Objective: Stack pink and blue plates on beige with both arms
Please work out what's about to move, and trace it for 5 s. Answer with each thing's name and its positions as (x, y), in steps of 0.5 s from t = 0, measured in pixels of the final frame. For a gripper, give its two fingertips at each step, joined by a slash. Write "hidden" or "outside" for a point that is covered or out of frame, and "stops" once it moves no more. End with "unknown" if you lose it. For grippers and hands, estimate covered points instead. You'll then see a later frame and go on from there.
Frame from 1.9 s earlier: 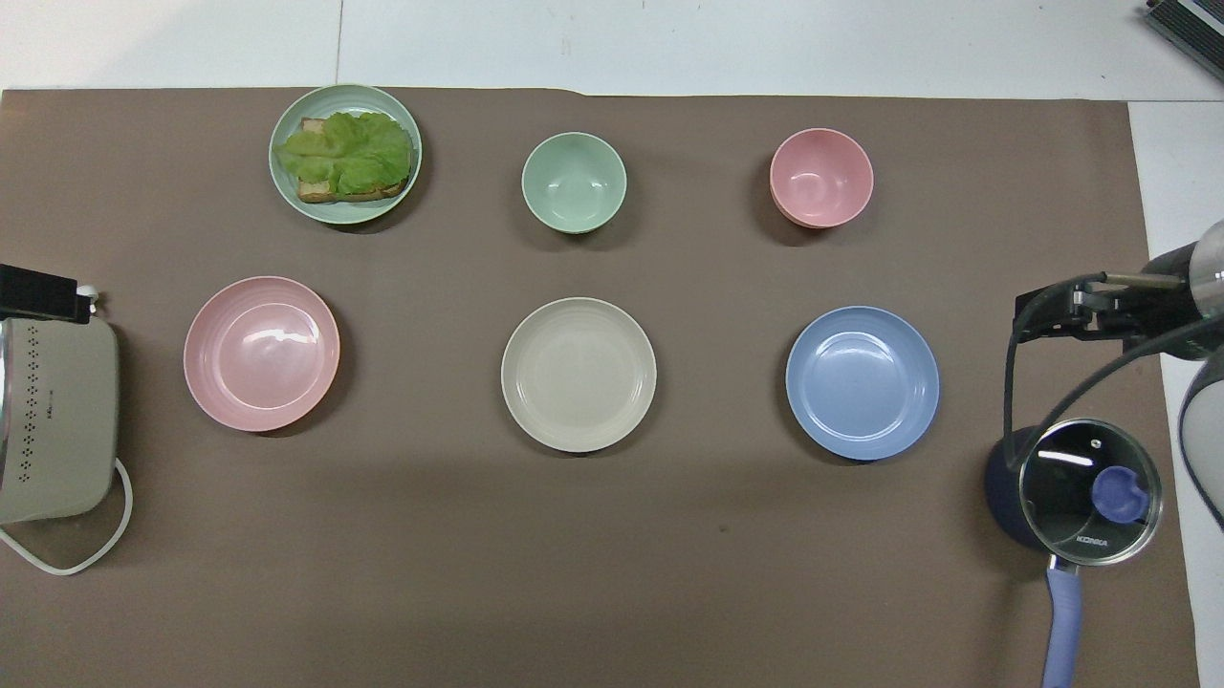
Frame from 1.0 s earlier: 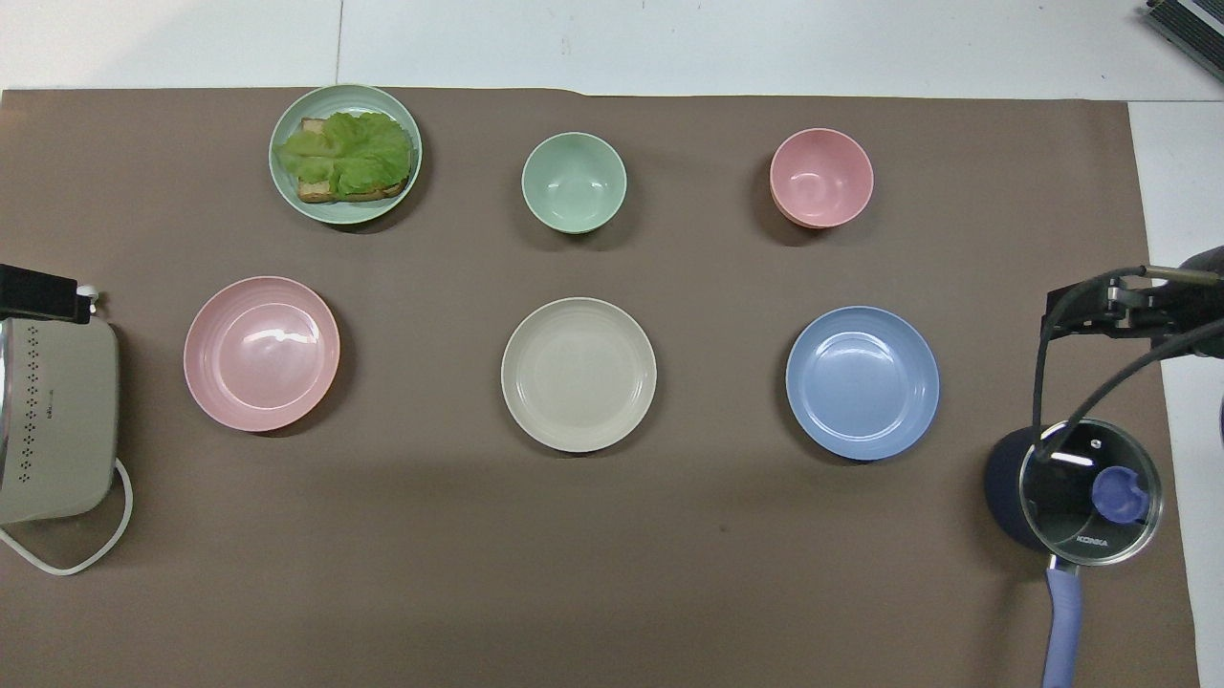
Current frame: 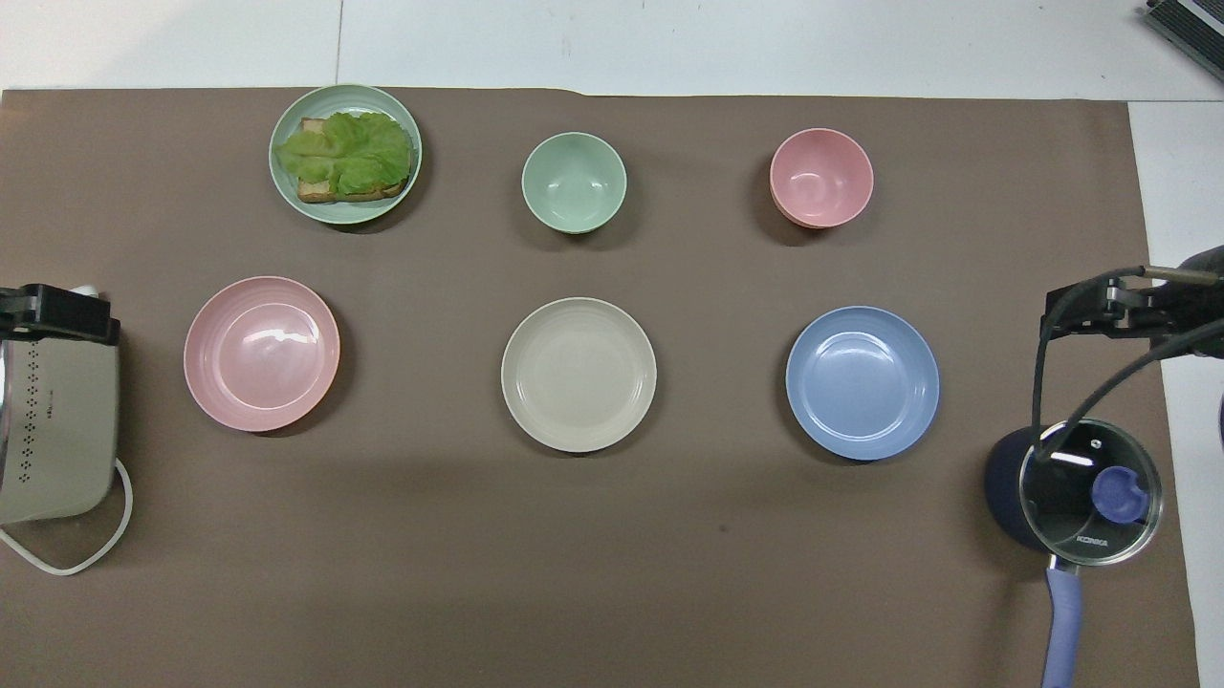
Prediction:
pink plate: (262, 354) (262, 354) (262, 354) (262, 354) (262, 354) (263, 354) (279, 355) (375, 341) (536, 356) (569, 360) (575, 368)
robot's left gripper: (107, 331)/outside (210, 348)/(127, 354) (215, 360)/(142, 371) (225, 369)/(154, 383) (229, 379)/(168, 395) (207, 386)/(199, 389) (197, 378)/(194, 379) (268, 356)/(265, 357) (470, 372)/(467, 373) (497, 365)/(481, 370) (460, 301)/(391, 322)
robot's right gripper: (1143, 345)/(1040, 327) (1143, 344)/(1040, 326) (1142, 344)/(1039, 326) (1142, 344)/(1039, 326) (1142, 344)/(1039, 326) (1143, 338)/(1040, 320) (1142, 337)/(1039, 320) (1140, 336)/(1038, 319) (1131, 323)/(1031, 307) (1073, 331)/(984, 321) (1009, 363)/(937, 357)

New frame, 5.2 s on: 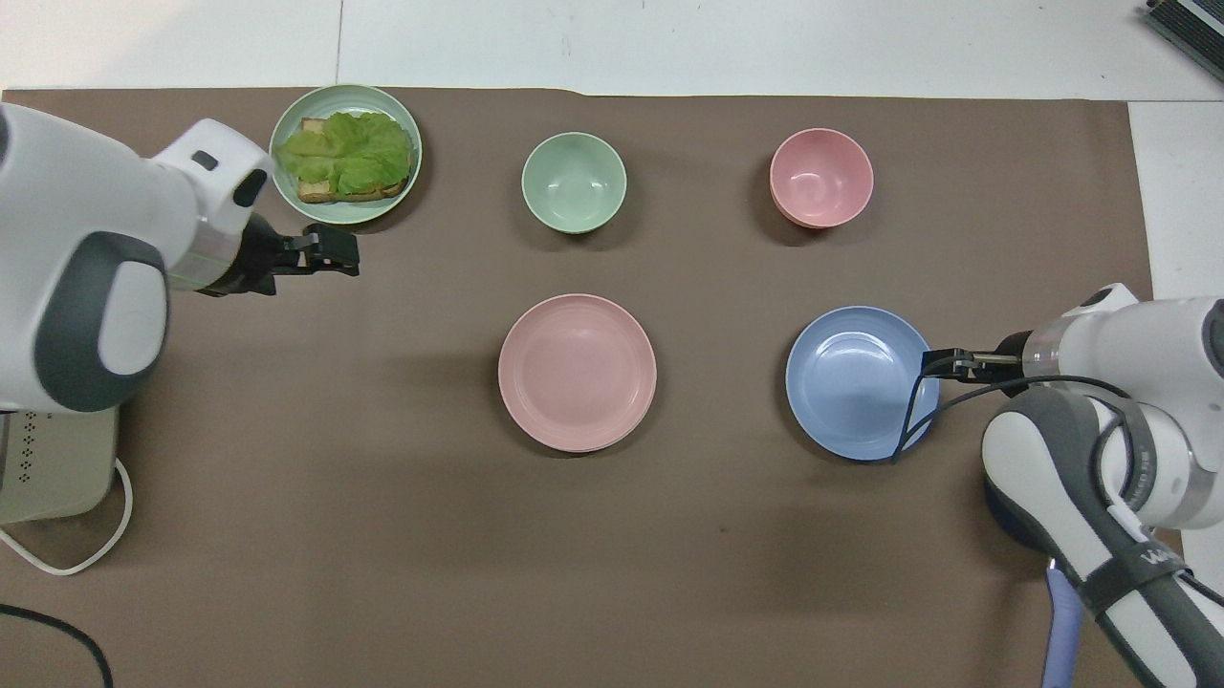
blue plate: (863, 382) (863, 382) (859, 379) (826, 371) (706, 371) (609, 372) (583, 363) stops
robot's left gripper: (354, 265)/(279, 284) (185, 257)/(87, 266) (139, 260)/(31, 269) stops
robot's right gripper: (987, 374)/(922, 366) (947, 384)/(905, 374) (922, 383)/(916, 381) (919, 374)/(916, 374) (770, 378)/(767, 377) (687, 380)/(684, 379) (660, 372)/(657, 372) (662, 375)/(641, 371) (683, 366)/(619, 354) (767, 352)/(695, 341) (958, 332)/(872, 310)

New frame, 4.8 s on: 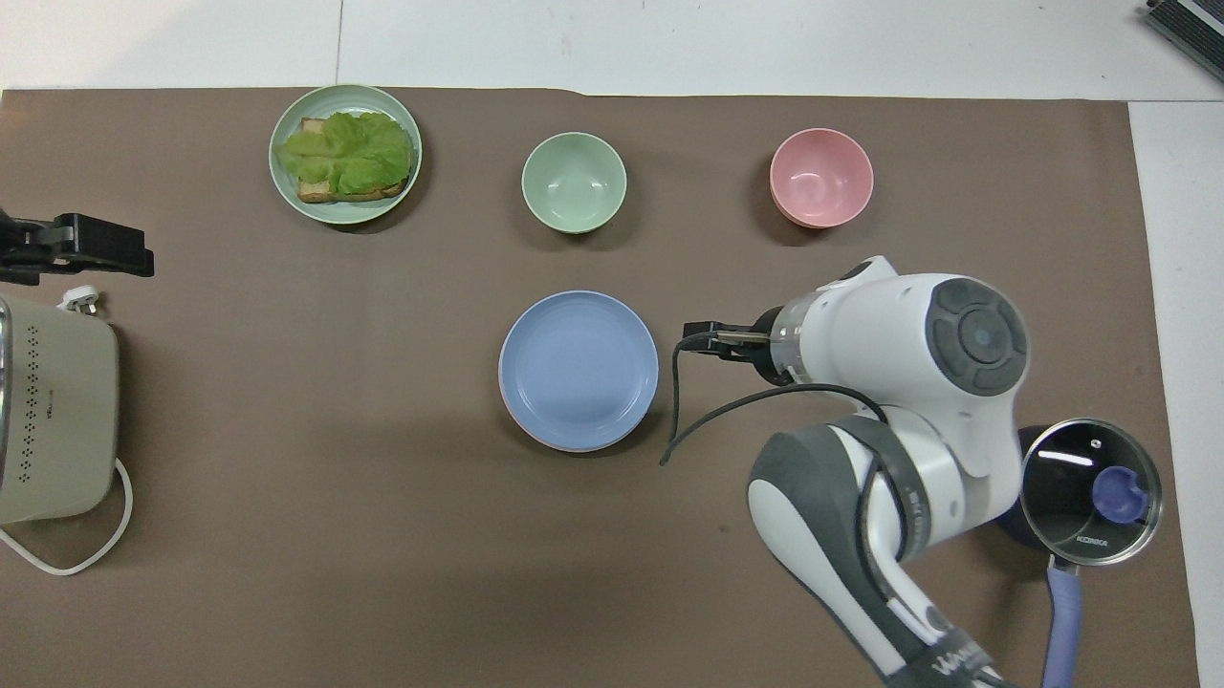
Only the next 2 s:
robot's right gripper: (880, 340)/(800, 324) (1061, 317)/(967, 293) (1090, 318)/(990, 298) stops

